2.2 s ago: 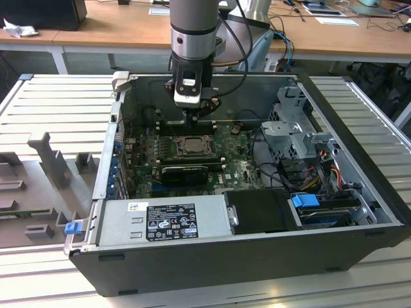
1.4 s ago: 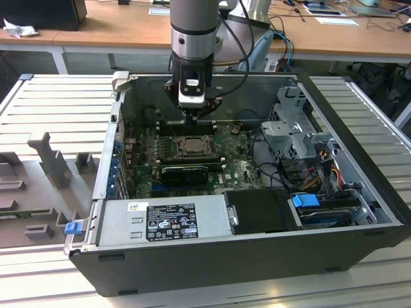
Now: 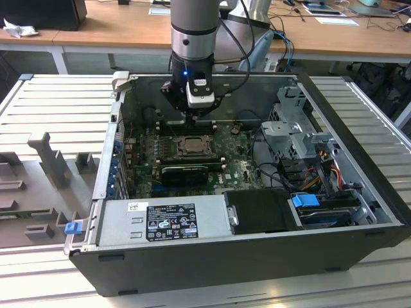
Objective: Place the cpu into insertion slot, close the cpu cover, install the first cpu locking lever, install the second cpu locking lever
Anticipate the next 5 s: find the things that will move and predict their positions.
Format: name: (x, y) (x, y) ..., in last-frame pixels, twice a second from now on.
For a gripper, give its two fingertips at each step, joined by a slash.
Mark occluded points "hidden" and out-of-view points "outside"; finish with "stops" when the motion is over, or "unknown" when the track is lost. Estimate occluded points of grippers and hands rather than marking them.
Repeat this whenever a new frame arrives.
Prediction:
gripper: (190, 126)/(190, 126) (190, 126)/(190, 126) (189, 126)/(189, 126) (189, 126)/(189, 126) (188, 126)/(188, 126) (186, 127)/(186, 127) (179, 127)/(179, 127) (175, 128)/(174, 128) (168, 129)/(167, 129) (164, 129)/(164, 129) (163, 128)/(162, 128)

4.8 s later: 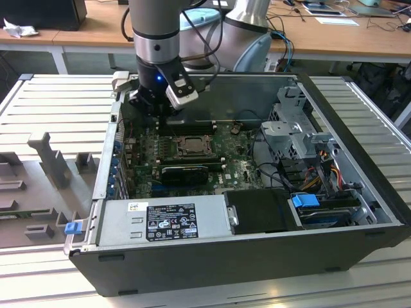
gripper: (163, 128)/(163, 128) (162, 128)/(162, 128) (161, 128)/(161, 128) (160, 126)/(160, 126) (160, 123)/(160, 123) (161, 122)/(161, 122) (163, 122)/(162, 122) (166, 122)/(166, 122) (168, 122)/(167, 122) (169, 122)/(169, 122) (172, 122)/(171, 122)

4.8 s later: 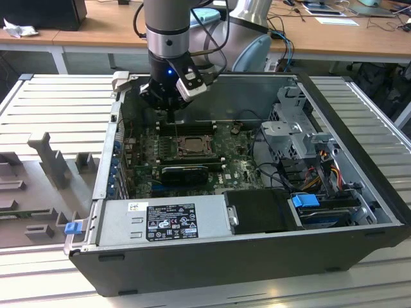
metal cpu locking lever: (176, 128) (177, 128) (178, 128) (179, 128) (182, 128) (185, 129) (189, 130) stops
gripper: (171, 122)/(171, 122) (172, 122)/(172, 122) (174, 122)/(173, 122) (175, 122)/(174, 122) (176, 122)/(176, 122) (177, 122)/(177, 122) (182, 124)/(182, 124) (182, 124)/(182, 124) (189, 127)/(189, 127) (191, 126)/(191, 126) (193, 127)/(193, 127)

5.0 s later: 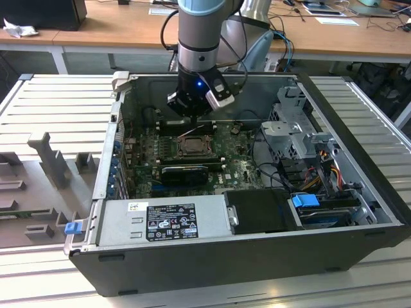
gripper: (193, 127)/(193, 127) (195, 128)/(195, 128) (197, 130)/(197, 130) (198, 131)/(198, 131) stops

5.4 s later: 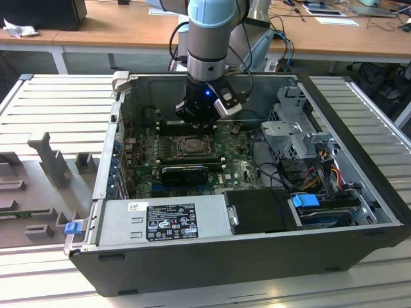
gripper: (200, 135)/(199, 135) (199, 135)/(199, 135) (199, 133)/(199, 133) (200, 130)/(200, 130) (200, 131)/(200, 131) (200, 132)/(200, 132) (200, 129)/(200, 129) (201, 121)/(201, 121) (202, 125)/(202, 125) (203, 130)/(202, 130) (203, 137)/(203, 137)

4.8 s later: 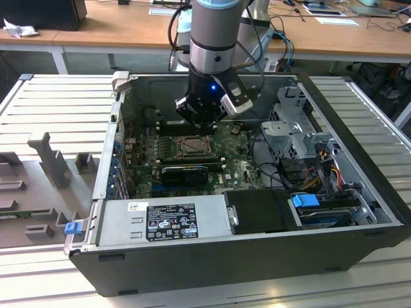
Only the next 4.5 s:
gripper: (203, 133)/(202, 133) (203, 140)/(203, 140) (203, 145)/(203, 145) (199, 147)/(199, 147) (192, 149)/(192, 149) (187, 152)/(186, 152) (186, 155)/(185, 155) (181, 156)/(181, 156) stops

